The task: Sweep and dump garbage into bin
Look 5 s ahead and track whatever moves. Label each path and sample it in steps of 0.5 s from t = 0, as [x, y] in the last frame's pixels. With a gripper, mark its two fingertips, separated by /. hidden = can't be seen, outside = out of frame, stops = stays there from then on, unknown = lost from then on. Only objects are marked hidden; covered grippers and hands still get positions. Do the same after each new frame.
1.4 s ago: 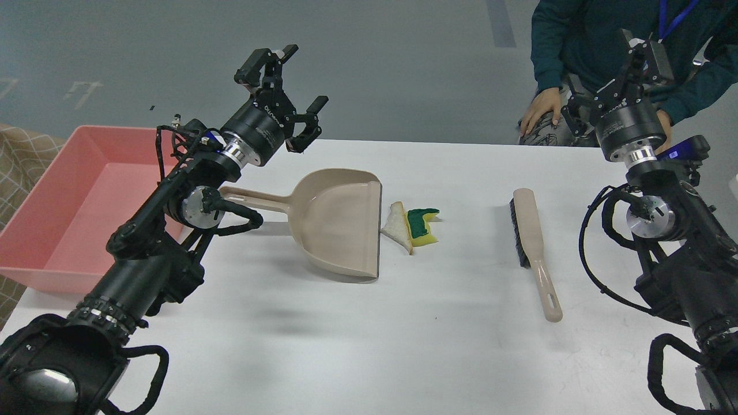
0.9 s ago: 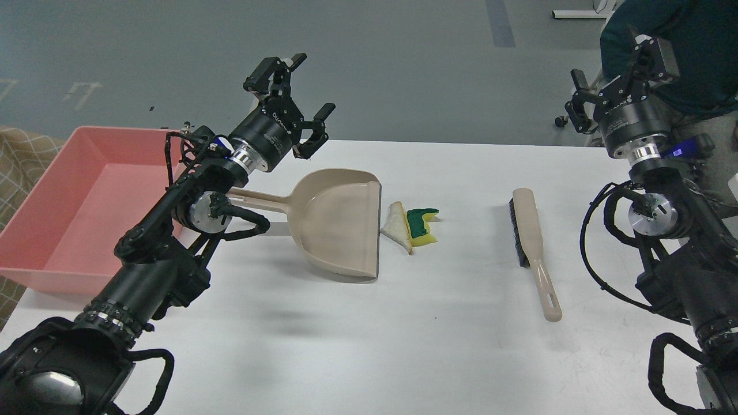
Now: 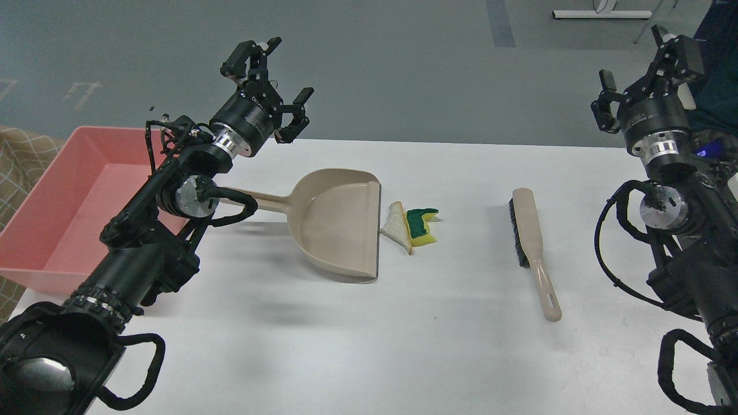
robot's left gripper: [277, 42]/[308, 88] [281, 42]/[312, 88] [280, 42]/[311, 88] [276, 29]/[308, 76] [251, 28]/[270, 80] [234, 126]/[225, 157] [232, 184]/[223, 215] [232, 186]/[224, 218] [240, 181]/[233, 213] [251, 184]/[245, 207] [250, 191]/[250, 191]
robot's right gripper: [658, 27]/[607, 67] [632, 22]/[584, 65] [609, 36]/[570, 82] stops

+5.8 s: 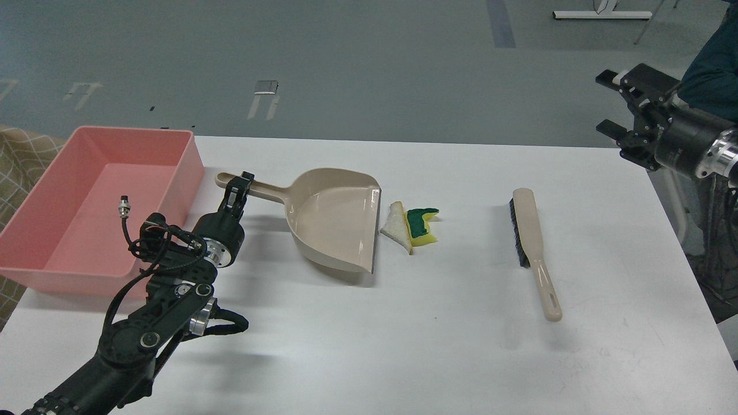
beige hand brush: [533, 247] [533, 247] [533, 247] [533, 247] [533, 247] [533, 247] [533, 247] [532, 247] [527, 246] [515, 244] [469, 247]
yellow-green sponge: [422, 227] [422, 227] [422, 227] [422, 227] [422, 227] [422, 227] [422, 227] [422, 227] [423, 227] [425, 226] [407, 223]
robot's right gripper: [600, 89]/[602, 133] [610, 212]/[648, 230] [580, 247]/[618, 260] [545, 264]/[582, 275] [530, 277]/[565, 287] [527, 286]/[559, 294] [524, 287]/[554, 294] [531, 289]/[543, 292] [539, 287]/[539, 288] [525, 289]/[526, 290] [478, 294]/[479, 294]

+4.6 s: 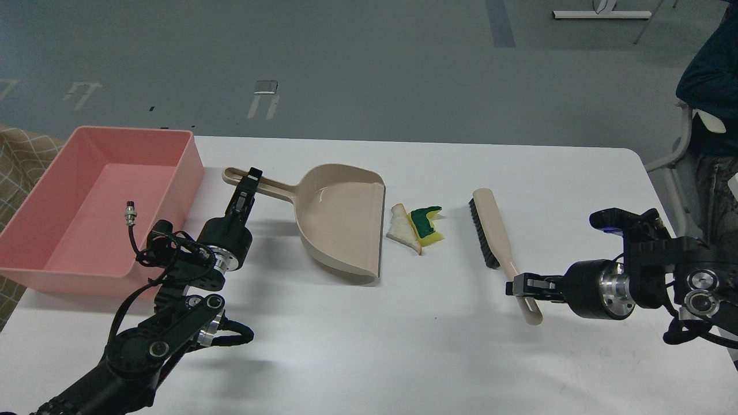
beige dustpan: [331, 213] [332, 216] [334, 219] [332, 208] [325, 177] [283, 137] [137, 133] [49, 153] [12, 159] [52, 119] [182, 83]
beige hand brush: [499, 248] [456, 247] [414, 247] [418, 224] [504, 195] [555, 185] [548, 191] [542, 195] [532, 197] [527, 199] [526, 203]
yellow-green sponge: [426, 226] [399, 222] [373, 218] [339, 206] [329, 177] [281, 135] [138, 132] [52, 143] [91, 194] [120, 217] [111, 216]
bread slice: [404, 229] [381, 236] [359, 243] [346, 238] [343, 206] [299, 166] [154, 163] [57, 184] [54, 224] [93, 258] [97, 259]
robot's left gripper: [255, 175]/[255, 175] [258, 179]/[258, 179] [261, 186]/[261, 186] [262, 187]/[262, 187] [251, 182]/[251, 182] [187, 91]/[187, 91] [26, 106]/[26, 106] outside outside outside outside
robot's right gripper: [512, 292]/[513, 293] [465, 292]/[466, 292] [420, 292]/[420, 292] [395, 269]/[396, 270] [507, 210]/[508, 211] [554, 226]/[555, 227] [550, 235]/[551, 235] [543, 238]/[544, 239] [533, 242]/[534, 242] [527, 242]/[528, 242] [527, 246]/[528, 247]

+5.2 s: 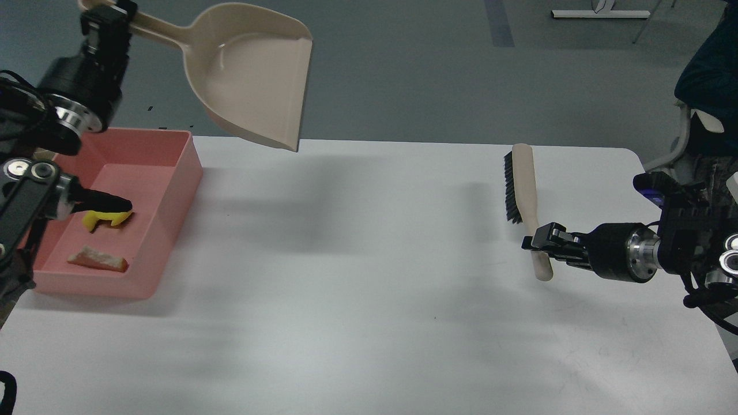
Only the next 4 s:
beige dustpan: [238, 68] [288, 168] [310, 204] [317, 214] [323, 223] stops
beige hand brush: [526, 204] [526, 207] [524, 212] [524, 216] [524, 221] [526, 231] [526, 239] [527, 244] [527, 244]
robot's left gripper: [141, 18]/[141, 18] [207, 137]/[207, 137] [233, 173]/[233, 173] [242, 180]/[239, 191] [261, 189]/[253, 220] [265, 209]/[257, 239] [262, 204]/[255, 235] [254, 214]/[246, 244] [207, 117]/[217, 155]
robot's right gripper: [528, 247]/[529, 248] [528, 251]/[529, 252] [525, 256]/[526, 257] [525, 260]/[526, 261] [525, 263]/[526, 263] [528, 273]/[530, 275] [521, 270]/[548, 286] [553, 257]/[590, 277] [624, 109]/[648, 145]

